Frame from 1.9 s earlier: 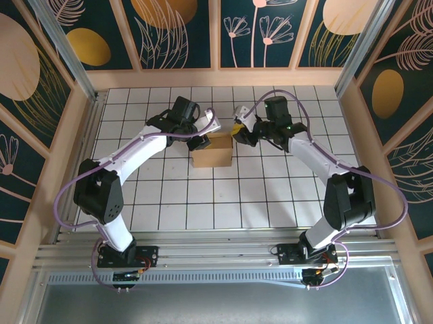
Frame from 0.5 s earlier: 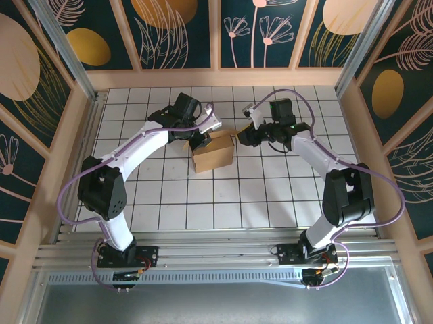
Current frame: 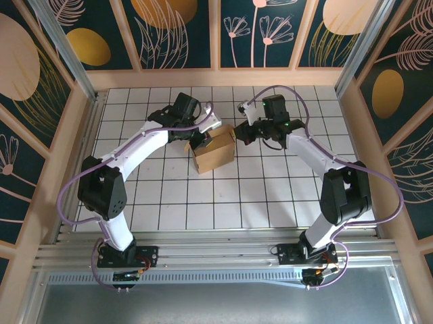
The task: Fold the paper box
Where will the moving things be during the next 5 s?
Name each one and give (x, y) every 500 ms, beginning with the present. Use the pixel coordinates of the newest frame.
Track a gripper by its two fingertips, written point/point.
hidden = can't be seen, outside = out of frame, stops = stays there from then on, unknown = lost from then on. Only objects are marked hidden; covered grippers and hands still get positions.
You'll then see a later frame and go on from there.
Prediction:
robot's left gripper: (208, 137)/(210, 140) (208, 137)/(210, 139) (208, 137)/(210, 140) (208, 136)/(209, 138) (211, 134)/(217, 143) (185, 110)/(198, 116) (164, 144)/(178, 148) (154, 143)/(170, 147) (158, 145)/(174, 150) (163, 147)/(177, 151) (171, 148)/(184, 151)
robot's right gripper: (233, 132)/(233, 132) (231, 131)/(231, 131) (228, 130)/(229, 130) (230, 131)/(230, 131) (230, 136)/(230, 136) (230, 140)/(231, 139) (228, 143)/(241, 133) (217, 141)/(217, 128) (214, 147)/(212, 137) (213, 138)/(213, 136) (214, 139)/(214, 137)

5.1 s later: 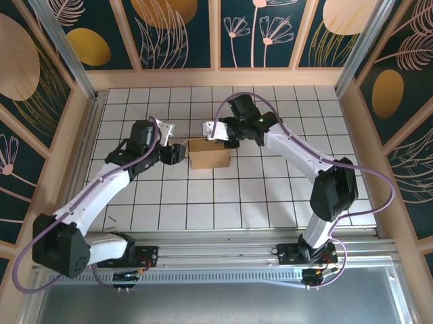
brown cardboard box: (210, 154) (210, 154) (209, 153) (209, 151) (208, 148) (208, 145) (208, 145) (208, 146) (208, 146) (206, 146) (205, 144)
robot's left gripper: (170, 146)/(183, 149) (179, 142)/(186, 145) (184, 139)/(188, 141) (184, 136)/(186, 136) (185, 133)/(186, 133) (183, 134)/(186, 134) (185, 135)/(188, 135) (180, 138)/(187, 138) (181, 136)/(186, 137) (178, 138)/(183, 139) (181, 133)/(184, 133)
robot's right gripper: (214, 139)/(214, 138) (214, 139)/(214, 138) (214, 139)/(213, 138) (212, 139)/(212, 137) (210, 137)/(210, 135) (208, 135)/(216, 121) (233, 128)/(244, 126) (224, 137)/(235, 135) (221, 140)/(230, 138) (219, 138)/(227, 137) (217, 138)/(224, 137)

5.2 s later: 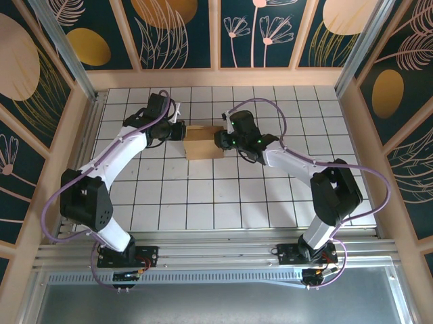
robot's left gripper: (182, 132)/(183, 132) (182, 129)/(182, 129) (182, 126)/(182, 126) (182, 127)/(182, 127) (182, 127)/(182, 127) (183, 128)/(183, 128) (181, 128)/(181, 128) (181, 130)/(181, 130) (175, 135)/(185, 135) (181, 135)/(195, 136) (164, 113)/(178, 108)
robot's right gripper: (217, 138)/(224, 136) (216, 136)/(223, 134) (215, 134)/(222, 132) (215, 133)/(222, 131) (216, 133)/(221, 131) (216, 133)/(221, 131) (216, 132)/(221, 131) (216, 132)/(221, 131) (212, 135)/(223, 131) (209, 136)/(224, 131) (232, 100)/(242, 105)

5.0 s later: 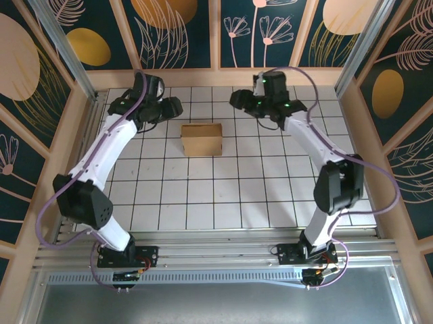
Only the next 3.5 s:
robot's left gripper: (165, 113)/(178, 109) (177, 129)/(186, 125) (179, 137)/(186, 134) (178, 150)/(185, 147) (172, 174)/(181, 171) (115, 149)/(138, 139) (107, 168)/(132, 160) (109, 152)/(133, 145)
robot's right gripper: (231, 101)/(241, 106) (217, 125)/(222, 127) (216, 131)/(224, 132) (217, 141)/(225, 141) (228, 169)/(235, 168) (283, 119)/(298, 124) (299, 154)/(322, 161) (296, 145)/(318, 150)

